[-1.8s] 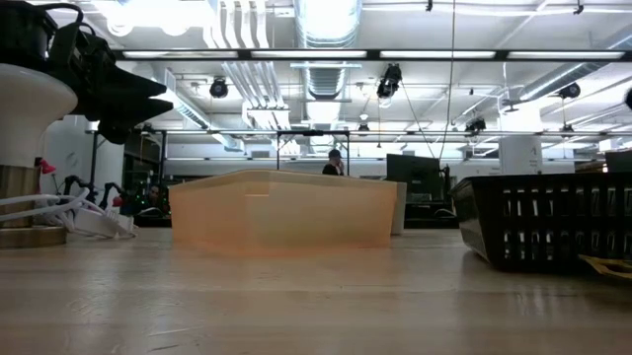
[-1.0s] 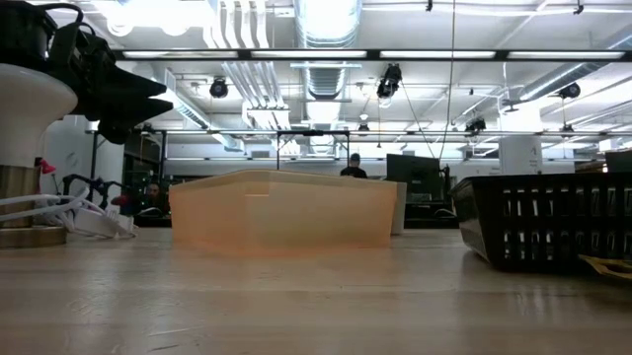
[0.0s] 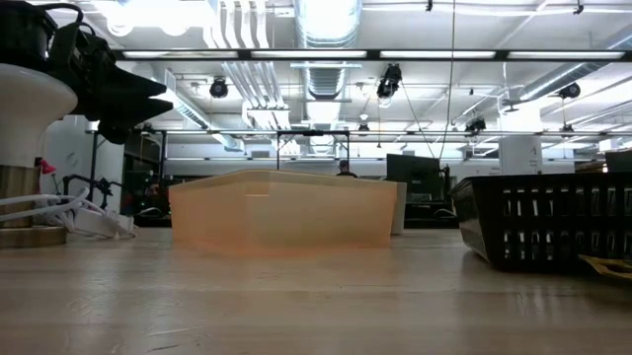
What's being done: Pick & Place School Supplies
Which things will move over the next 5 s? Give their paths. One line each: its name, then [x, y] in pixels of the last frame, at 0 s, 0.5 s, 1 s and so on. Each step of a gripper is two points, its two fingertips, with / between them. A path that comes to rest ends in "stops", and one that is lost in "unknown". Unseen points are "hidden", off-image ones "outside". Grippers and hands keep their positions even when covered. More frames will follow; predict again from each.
black plastic basket: [563, 221] [567, 221] [571, 221] [571, 221] [561, 221] [510, 220] [486, 219] stops
yellow and green crayon box: [620, 268] [620, 269] [620, 270] [618, 278] [612, 296] [589, 322] [583, 326] [588, 319] stops

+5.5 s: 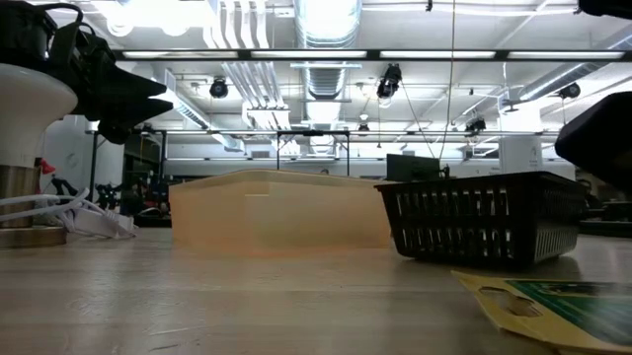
yellow and green crayon box: [588, 319] [540, 320] [493, 320] [476, 297] [479, 282] stops
robot's left gripper: [170, 112]/[164, 98] [170, 113]/[164, 98] [170, 113]/[164, 99] [170, 113]/[164, 99] [170, 113]/[164, 99] [170, 113]/[164, 99] [170, 113]/[164, 99] [170, 113]/[164, 98] [169, 118]/[167, 97] [168, 75]/[166, 50] [184, 1]/outside
robot's right gripper: outside outside [545, 327]/[545, 327] [467, 280]/[467, 280] [431, 135]/[431, 135] [516, 120]/[516, 120] [536, 118]/[535, 118] [535, 117]/[535, 117] [524, 115]/[524, 115] [495, 136]/[495, 136] [480, 159]/[480, 159]

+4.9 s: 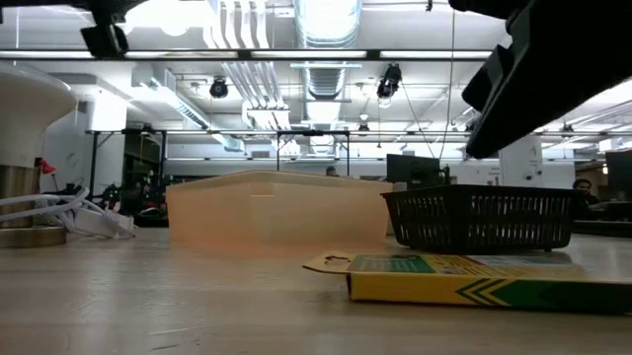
black plastic basket: [483, 218] [483, 218] [483, 218] [483, 218] [483, 218] [483, 218] [495, 219] [505, 219] stops
robot's left gripper: [177, 4]/outside [186, 11]/outside [149, 7]/outside [163, 47]/outside [169, 102]/[205, 7] [163, 108]/[194, 9] [165, 108]/[196, 10] [165, 107]/[197, 9] [165, 107]/[198, 9] [166, 106]/[199, 9] [165, 110]/[197, 15]
robot's right gripper: [475, 152]/[475, 152] [528, 186]/[528, 186] [538, 185]/[538, 185] [584, 188]/[584, 188] [592, 161]/[592, 161] [556, 254]/[556, 254] [435, 235]/[435, 235] [396, 237]/[396, 237] [433, 265]/[433, 265] [371, 160]/[371, 160] [409, 233]/[409, 233]

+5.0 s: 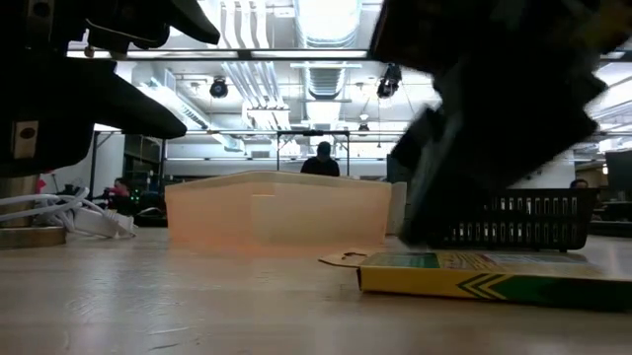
yellow and green crayon box: [487, 277] [439, 268] [442, 265] stops
robot's left gripper: [165, 110]/[197, 15] [164, 110]/[196, 14] [190, 110]/[230, 27] [267, 136]/[303, 82] [281, 174]/[318, 121] [315, 203]/[352, 150] [315, 208]/[352, 155] [313, 210]/[350, 157] stops
robot's right gripper: [409, 233]/[409, 233] [381, 258]/[381, 258] [369, 192]/[369, 192] [443, 164]/[443, 164] [451, 209]/[451, 209] [447, 210]/[447, 210] [446, 245]/[446, 245] [428, 225]/[428, 225] [440, 239]/[440, 239] [446, 244]/[446, 244] [436, 220]/[436, 220]

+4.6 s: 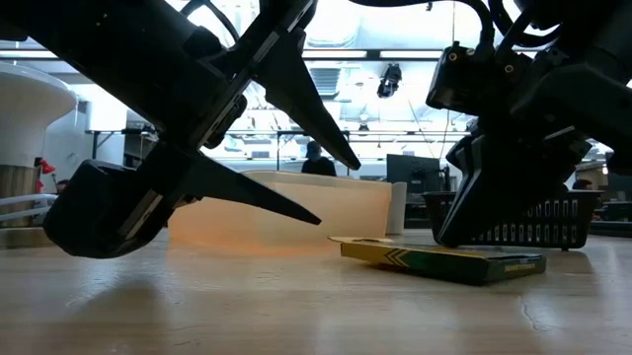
black plastic basket: [512, 219] [512, 219] [512, 219] [511, 219] [489, 217] stops
robot's left gripper: [313, 213]/[350, 160] [316, 213]/[352, 162] [314, 215]/[351, 164] [311, 221]/[349, 170] [308, 225]/[347, 174] [307, 230]/[349, 177] [328, 216]/[364, 167] [329, 217]/[364, 169] [327, 222]/[364, 173] [335, 233]/[373, 184] [342, 239]/[380, 189]
robot's right gripper: [447, 244]/[447, 244] [428, 190]/[428, 190] [500, 162]/[500, 162] [515, 229]/[515, 229] [485, 216]/[485, 216] [471, 172]/[471, 172] [459, 143]/[459, 143] [446, 195]/[446, 195] [448, 210]/[448, 210] [444, 222]/[444, 222] [456, 237]/[456, 237]

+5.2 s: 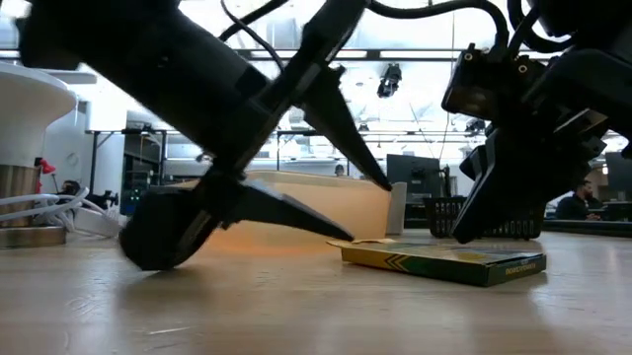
yellow and green crayon box: [442, 262] [428, 263] [428, 263] [428, 263] [428, 263] [429, 264] [426, 264] stops
robot's left gripper: [349, 231]/[384, 184] [352, 230]/[386, 184] [351, 238]/[388, 190] [356, 218]/[396, 165] [346, 216]/[388, 161] [338, 226]/[381, 172] [334, 230]/[378, 177] [325, 238]/[370, 187] [313, 244]/[354, 200] [308, 266]/[350, 225] [312, 265]/[353, 225]
robot's right gripper: [456, 237]/[456, 237] [441, 249]/[441, 249] [456, 266]/[456, 266] [457, 255]/[457, 255] [432, 222]/[432, 222] [432, 232]/[432, 232] [441, 258]/[441, 258] [447, 266]/[447, 266] stops

